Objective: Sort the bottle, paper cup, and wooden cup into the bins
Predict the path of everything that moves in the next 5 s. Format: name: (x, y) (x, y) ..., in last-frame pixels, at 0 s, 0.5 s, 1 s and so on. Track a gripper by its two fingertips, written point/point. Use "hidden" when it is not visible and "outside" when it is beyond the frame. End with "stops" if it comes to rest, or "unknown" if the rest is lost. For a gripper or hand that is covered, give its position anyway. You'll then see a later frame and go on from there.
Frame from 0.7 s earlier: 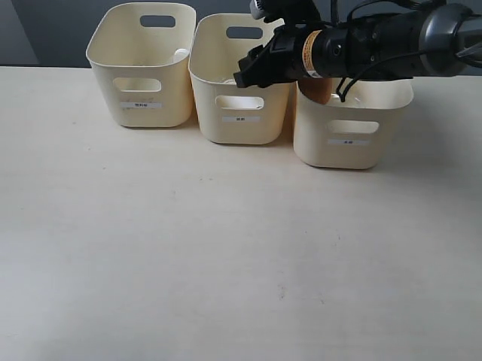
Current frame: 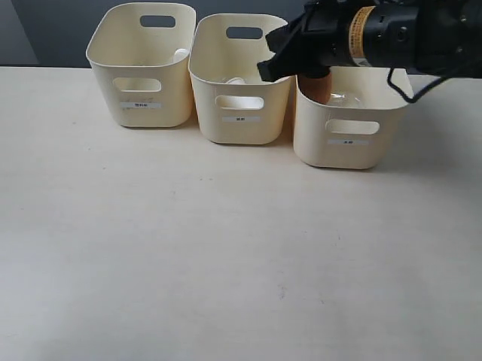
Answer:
white paper cup: (236, 94) (246, 91) (251, 90) stops
robot's right gripper: (267, 40)/(267, 40) outside outside outside outside outside outside outside outside outside outside

